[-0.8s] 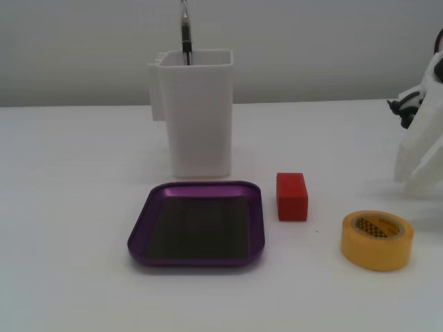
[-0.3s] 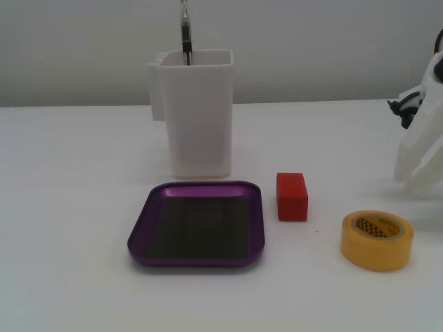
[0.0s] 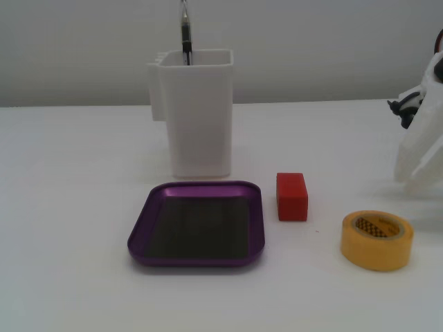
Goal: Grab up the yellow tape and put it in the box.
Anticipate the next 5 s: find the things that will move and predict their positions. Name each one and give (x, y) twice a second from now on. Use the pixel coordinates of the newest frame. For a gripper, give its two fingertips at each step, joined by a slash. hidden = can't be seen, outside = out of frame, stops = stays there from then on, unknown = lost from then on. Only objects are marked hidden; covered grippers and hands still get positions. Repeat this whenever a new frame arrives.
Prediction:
yellow tape roll: (377, 240) (377, 240) (377, 240) (377, 240) (346, 208) (296, 155) (245, 102) (179, 190) (185, 205) (177, 222) (171, 234)
white robot gripper: (399, 181)/(407, 192) (391, 162)/(397, 173) (374, 179)/(399, 187) (378, 217)/(418, 217) (355, 205)/(393, 206) (303, 160)/(333, 171) (251, 115)/(273, 136) (190, 199)/(213, 211) (195, 213)/(218, 224) (204, 154)/(237, 164) (235, 68)/(275, 79)

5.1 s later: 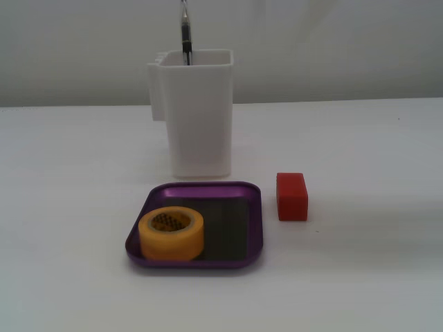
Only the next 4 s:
white robot gripper: (259, 30)/(298, 42) (345, 120)/(378, 136) (373, 181)/(402, 199) (356, 147)/(376, 168) (391, 173)/(401, 185) stops

